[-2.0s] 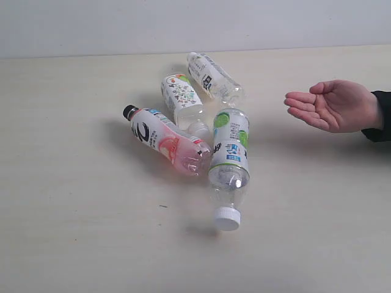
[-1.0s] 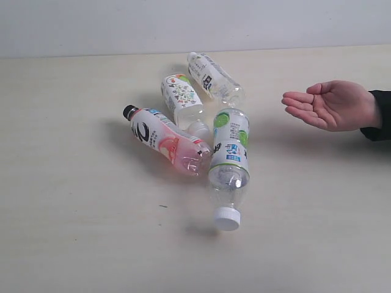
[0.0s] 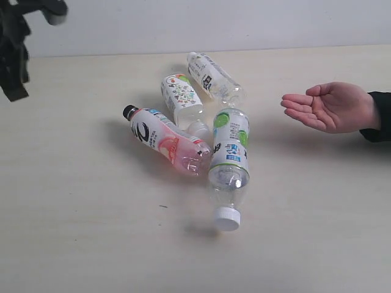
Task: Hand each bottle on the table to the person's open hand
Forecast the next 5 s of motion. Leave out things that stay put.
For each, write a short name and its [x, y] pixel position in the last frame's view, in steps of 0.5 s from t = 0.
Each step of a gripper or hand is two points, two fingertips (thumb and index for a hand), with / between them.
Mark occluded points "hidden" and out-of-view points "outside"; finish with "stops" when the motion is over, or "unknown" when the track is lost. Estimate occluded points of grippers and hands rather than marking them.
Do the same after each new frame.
pink bottle with black cap: [169, 141] [169, 141] [169, 141] [169, 141] [169, 141] [169, 141] [168, 142] [161, 140] [142, 125] [141, 118] [148, 113]
black robot gripper: [21, 96]/[26, 61] [94, 113]/[108, 81] [147, 125]/[168, 96] [160, 121]/[181, 97] [155, 138]/[180, 112] [154, 151]/[179, 124] [156, 156]/[178, 129] [152, 158]/[172, 130] [138, 146]/[155, 114] [143, 141]/[149, 104] [157, 136]/[144, 101]

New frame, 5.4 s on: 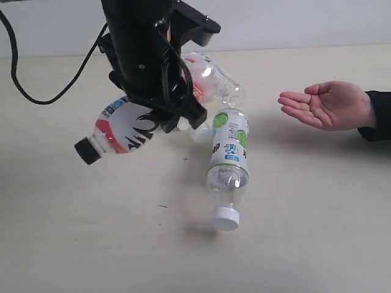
pink bottle with black cap: [153, 110] [244, 73] [313, 32] [356, 54] [346, 83] [334, 84] [328, 89] [328, 91] [329, 91] [331, 89] [352, 72]
black robot gripper: [168, 131]/[139, 98] [273, 73]/[214, 62] [338, 21]/[275, 31] [376, 52]/[321, 66] [367, 78]/[318, 99] [357, 78]/[310, 101] [354, 84]/[305, 107] [357, 89]/[301, 111] [361, 90]/[298, 110] [359, 78]/[302, 95] [333, 72]/[302, 79]
person's hand: [305, 90]/[280, 95] [305, 90]/[280, 94] [305, 90]/[280, 95] [307, 91]/[282, 95] [312, 98]/[285, 105] [317, 93]/[290, 106] [313, 96]/[283, 114] [312, 98]/[280, 117] [314, 97]/[280, 116] [322, 90]/[286, 106] [349, 65]/[322, 75]

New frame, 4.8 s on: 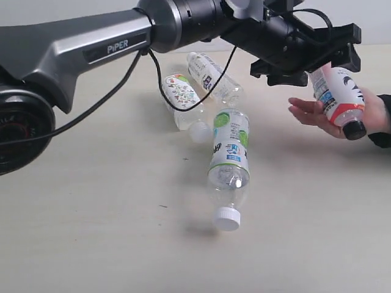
pink bottle with black cap: [332, 88] [362, 64] hidden hidden hidden hidden hidden hidden hidden hidden hidden
black robot gripper: [357, 71]/[304, 85] [314, 72]/[298, 78] [271, 55]/[265, 67] [224, 29]/[220, 44] outside [70, 22]/[54, 43] [37, 48]/[31, 66] [5, 74]/[8, 89] [13, 100]/[17, 116] stops
person's hand: [327, 85]/[289, 100] [360, 55]/[338, 62] outside outside outside outside outside outside [343, 48]/[323, 54] [302, 75]/[281, 73] [305, 73]/[288, 72]

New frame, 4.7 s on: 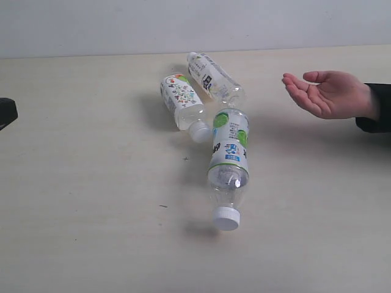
black robot gripper: [14, 101]/[18, 117] [15, 101]/[19, 116] [10, 31]/[17, 49] [31, 0]/[26, 5] [90, 26]/[102, 20] [131, 76]/[152, 65] [156, 75]/[167, 67] [191, 75]/[202, 66] [217, 94]/[251, 90] [216, 133]/[274, 143] [212, 147]/[267, 157]
person's hand: [303, 76]/[283, 74] [306, 71]/[291, 71] [306, 68]/[293, 71] [304, 70]/[289, 75] [303, 69]/[286, 76] [303, 69]/[284, 77] [302, 70]/[280, 79] [301, 71]/[279, 80] stops

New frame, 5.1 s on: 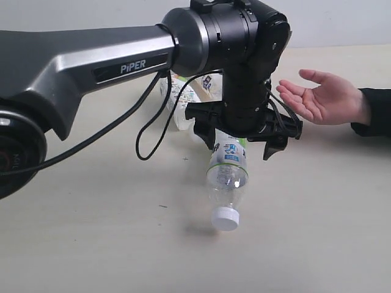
clear bottle with lime label: [229, 164] [229, 164] [229, 164] [229, 164] [229, 164] [247, 125] [306, 86] [326, 75] [326, 94] [329, 106] [332, 110]
black robot gripper: [211, 150]/[265, 160] [207, 154]/[260, 165] [204, 159]/[256, 170] [206, 172]/[249, 180] [206, 172]/[249, 180] [223, 134]/[272, 143] [280, 101]/[336, 92] [300, 91]/[357, 69] [300, 113]/[353, 89] [299, 127]/[354, 101] [296, 128]/[355, 101]
person's hand: [299, 73]/[280, 82] [299, 73]/[281, 81] [300, 72]/[282, 81] [300, 73]/[282, 81] [299, 73]/[280, 81] [299, 75]/[281, 84] [300, 76]/[279, 86] [304, 79]/[278, 94] [313, 81]/[284, 108] [319, 84]/[285, 120] [322, 87]/[276, 128]

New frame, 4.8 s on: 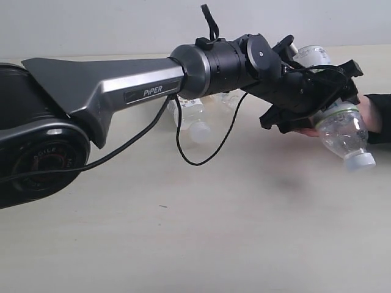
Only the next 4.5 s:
clear bottle with lime label: [332, 107] [331, 114] [320, 123] [335, 118] hidden hidden hidden hidden hidden hidden
black robot gripper: [296, 131]/[359, 103] [296, 125]/[350, 98] [278, 126]/[327, 108] [265, 112]/[310, 105] [281, 76]/[297, 66] [260, 64]/[269, 52] [185, 60]/[194, 46] [101, 55]/[110, 40] [100, 42]/[107, 32] [99, 30]/[105, 25]
person's hand: [321, 87]/[282, 125] [324, 87]/[267, 132] [314, 89]/[265, 136] [326, 87]/[277, 113] outside outside outside outside outside [307, 87]/[292, 106]

